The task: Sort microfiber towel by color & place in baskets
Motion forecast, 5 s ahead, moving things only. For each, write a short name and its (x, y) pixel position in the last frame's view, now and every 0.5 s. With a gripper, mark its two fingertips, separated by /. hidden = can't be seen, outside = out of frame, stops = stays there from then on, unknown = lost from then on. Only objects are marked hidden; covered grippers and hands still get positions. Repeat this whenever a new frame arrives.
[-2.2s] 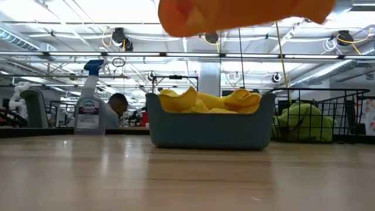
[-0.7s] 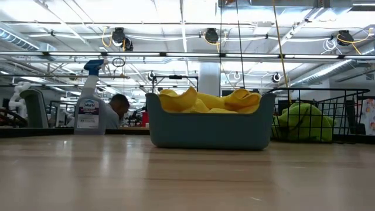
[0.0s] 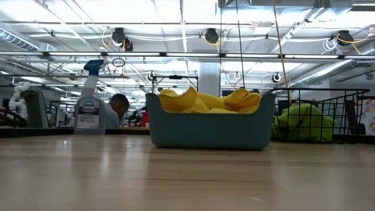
orange microfiber towel: hidden hidden (213, 30) (201, 61) (191, 84) hidden hidden hidden hidden hidden hidden
robot's left gripper: outside outside (215, 23)/(215, 23) (196, 66)/(196, 66) (189, 83)/(191, 83) (183, 88)/(192, 89) (194, 66)/(200, 59) outside (194, 13)/(193, 12) outside outside
robot's right gripper: outside outside outside outside outside outside outside outside (291, 3)/(291, 3) (249, 36)/(249, 36) outside

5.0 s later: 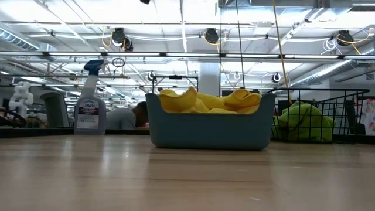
robot's left gripper: outside (155, 1)/(155, 0) (142, 25)/(142, 25) (129, 49)/(129, 49) (113, 61)/(112, 61) (108, 62)/(107, 62) (102, 63)/(102, 63) (95, 56)/(94, 56) (86, 43)/(86, 42) (93, 48)/(92, 48) (92, 49)/(91, 49)
robot's right gripper: outside outside (303, 34)/(303, 34) (302, 52)/(302, 52) (301, 61)/(301, 61) (306, 60)/(306, 60) (314, 42)/(314, 42) (311, 45)/(311, 45) (311, 45)/(311, 45) (301, 51)/(301, 51) (301, 53)/(301, 53)

